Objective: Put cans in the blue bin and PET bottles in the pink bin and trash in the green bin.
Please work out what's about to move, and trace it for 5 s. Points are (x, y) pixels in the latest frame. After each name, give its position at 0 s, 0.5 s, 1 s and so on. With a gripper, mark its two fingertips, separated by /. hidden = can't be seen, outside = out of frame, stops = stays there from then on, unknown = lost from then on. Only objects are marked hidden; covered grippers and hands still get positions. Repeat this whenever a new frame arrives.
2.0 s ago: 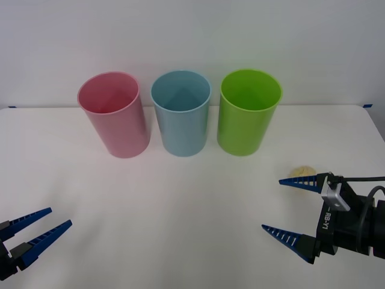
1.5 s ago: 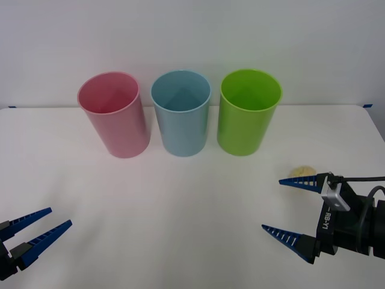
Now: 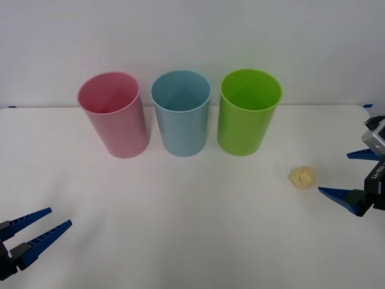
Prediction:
robot's right gripper: (323, 188)/(350, 157) (331, 184)/(359, 158) (321, 183)/(349, 160) (314, 182)/(341, 160) (305, 185)/(331, 164) (295, 184)/(320, 164) (290, 186)/(314, 166) (290, 183)/(311, 166) (297, 177)/(301, 174) (292, 172)/(294, 170) (302, 176)/(304, 173)

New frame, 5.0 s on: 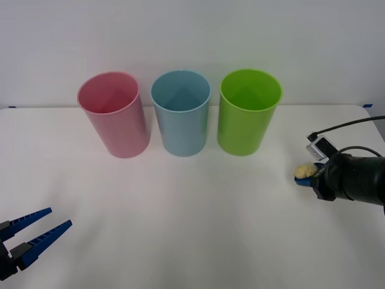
crumpled yellow paper ball: (307, 174) (324, 177) (330, 143) (328, 107) (311, 77) (291, 64) (274, 66) (265, 71) (257, 75) (249, 92) hidden
robot's right gripper: (302, 176)/(304, 173) (315, 178)/(318, 175) (318, 143)/(321, 140) (319, 107)/(323, 104) (298, 77)/(301, 75) (282, 65)/(285, 63) (266, 68)/(269, 66) (257, 73)/(260, 72) (250, 77)/(253, 76) (245, 81)/(253, 74) (232, 87)/(257, 67)

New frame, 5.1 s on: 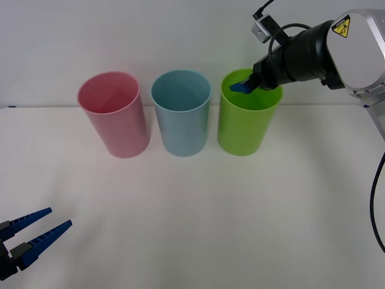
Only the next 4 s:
robot's right gripper: (232, 87)/(257, 67) (235, 79)/(261, 59) (261, 83)/(286, 61) (292, 117)/(320, 91) (300, 165)/(329, 140) (297, 194)/(326, 167) (294, 213)/(320, 185) (289, 214)/(309, 184) (282, 216)/(301, 185)

